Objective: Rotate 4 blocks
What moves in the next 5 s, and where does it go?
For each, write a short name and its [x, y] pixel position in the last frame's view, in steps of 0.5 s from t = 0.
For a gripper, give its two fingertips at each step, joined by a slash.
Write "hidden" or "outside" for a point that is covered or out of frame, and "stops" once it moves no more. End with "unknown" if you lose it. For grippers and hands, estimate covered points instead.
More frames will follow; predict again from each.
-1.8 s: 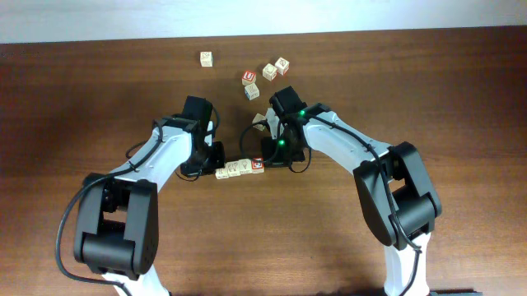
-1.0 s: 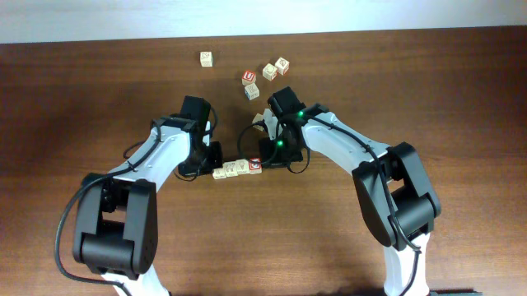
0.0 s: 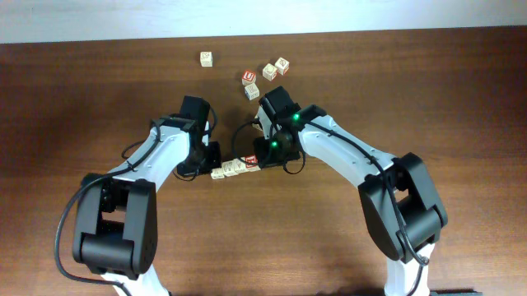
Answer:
robot's left gripper: [211, 170]/[211, 170] [210, 170]/[210, 170] [211, 168]/[211, 168] [200, 169]/[202, 169] [201, 166]/[201, 166] [207, 171]/[207, 171] stops
robot's right gripper: [259, 163]/[259, 163] [257, 161]/[257, 161] [261, 172]/[261, 172] [266, 169]/[272, 169] [276, 170]/[276, 170] [267, 171]/[267, 171] [267, 171]/[267, 171] [265, 173]/[265, 173] [260, 173]/[260, 173] [260, 170]/[260, 170] [256, 167]/[256, 167]

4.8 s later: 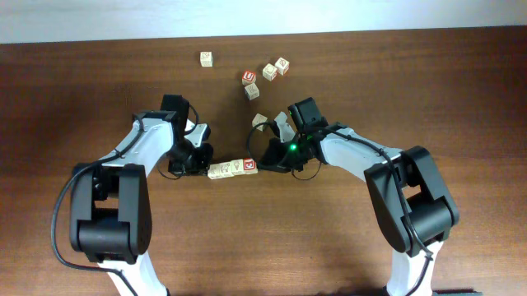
wooden block with yellow edge: [225, 169] [221, 171] [216, 167] [215, 169] stops
cream wooden picture block: [236, 168] [233, 170] [226, 165] [220, 164] [217, 165] [215, 165] [212, 164] [210, 166] [210, 167] [211, 166] hidden
wooden block with red face: [249, 166] [245, 169] [237, 162] [225, 159] [218, 159] [215, 159] [212, 159] [208, 161] [207, 162] [209, 161] hidden
robot's left gripper: [210, 173]/[210, 173] [206, 173]/[206, 173] [201, 173]/[201, 173] [205, 173]/[205, 173] [207, 172]/[207, 172] [198, 168]/[198, 168] [186, 164]/[186, 164] stops
robot's right gripper: [257, 167]/[257, 167] [253, 171]/[253, 171] [246, 164]/[246, 164] [220, 158]/[220, 158] [217, 161]/[217, 161] [214, 163]/[214, 163] [210, 157]/[211, 157] [207, 154]/[207, 154] [203, 163]/[203, 162] [205, 160]/[208, 159] [198, 160]/[210, 156]

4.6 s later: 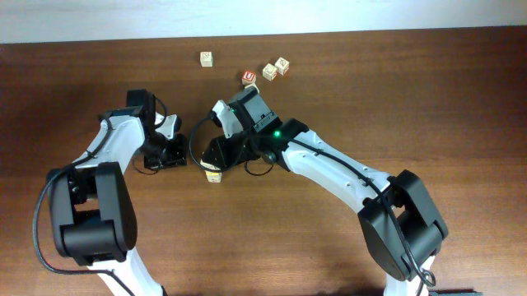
robot's left gripper: [186, 164]/[186, 164] [186, 164]/[186, 164] [186, 164]/[186, 164] [186, 164]/[186, 164] [186, 164]/[186, 164] [186, 164]/[186, 164] [133, 92]/[133, 92] [79, 106]/[134, 98] stops
robot's right gripper: [205, 160]/[209, 159] [197, 160]/[210, 155] [195, 161]/[210, 156] [191, 166]/[206, 160] [192, 167]/[207, 160] [189, 163]/[205, 155] [309, 79]/[310, 79] [418, 126]/[486, 113] [452, 106]/outside [385, 157]/[432, 154] [375, 177]/[418, 177]

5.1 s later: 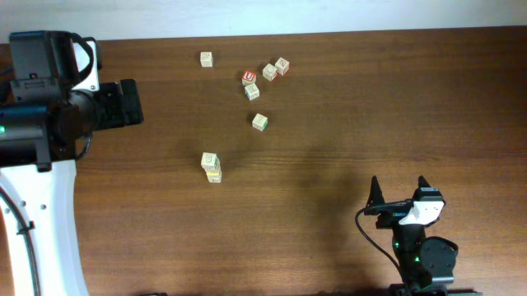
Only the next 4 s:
robot's left gripper: [79, 106]/[134, 99] [73, 96]/[130, 88] [111, 183]/[159, 176] [119, 191]/[166, 186] stops

